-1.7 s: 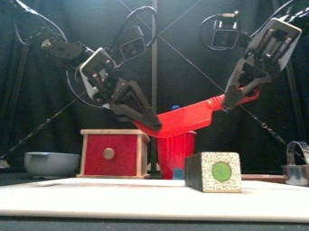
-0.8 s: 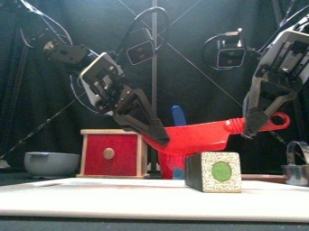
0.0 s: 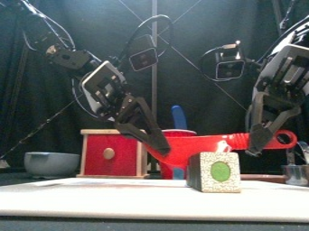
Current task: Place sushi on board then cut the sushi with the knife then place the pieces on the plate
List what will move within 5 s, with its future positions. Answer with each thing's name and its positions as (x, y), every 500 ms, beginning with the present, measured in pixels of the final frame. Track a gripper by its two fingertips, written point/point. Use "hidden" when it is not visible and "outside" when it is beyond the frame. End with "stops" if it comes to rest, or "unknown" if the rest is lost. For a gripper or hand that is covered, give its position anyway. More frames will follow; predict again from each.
red plastic knife: (217, 147) (215, 155) (214, 162) (215, 140) (218, 128) (220, 135) (220, 134) (219, 133) (219, 133) (219, 135) (221, 145)
robot's left gripper: (154, 132)/(153, 128) (154, 145)/(153, 142) (154, 150)/(154, 148) (154, 129)/(154, 126) (151, 115)/(147, 109) (151, 124)/(147, 119) (151, 124)/(147, 119) (152, 124)/(148, 119) (152, 126)/(149, 120) (152, 125)/(148, 120) (151, 129)/(148, 124)
robot's right gripper: (259, 135)/(257, 137) (264, 157)/(262, 159) (249, 163)/(248, 164) (242, 133)/(241, 135) (259, 117)/(258, 120) (261, 125)/(260, 127) (260, 125)/(259, 127) (257, 119)/(255, 121) (256, 120)/(255, 122) (258, 121)/(257, 124) (260, 128)/(259, 130)

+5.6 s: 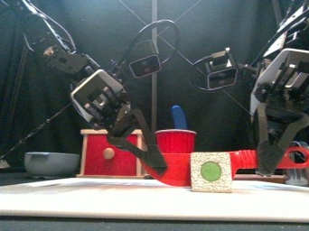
red plastic knife: (223, 165) (220, 151) (218, 136) (215, 122) (223, 131) (227, 131) (228, 132) (229, 140) (231, 149) (231, 160) (235, 152)
robot's left gripper: (149, 150)/(145, 147) (151, 152)/(149, 149) (150, 131)/(148, 127) (142, 113)/(137, 106) (143, 121)/(137, 115) (148, 120)/(143, 114) (150, 119)/(145, 113) (151, 121)/(146, 116) (150, 129)/(144, 124) (148, 142)/(142, 138) (143, 141)/(137, 135)
robot's right gripper: (267, 158)/(266, 159) (260, 161)/(259, 162) (251, 133)/(250, 135) (263, 108)/(262, 111) (274, 120)/(272, 123) (275, 119)/(273, 122) (274, 114)/(272, 117) (277, 120)/(275, 123) (283, 137)/(281, 139) (285, 150)/(283, 152) (295, 141)/(292, 144)

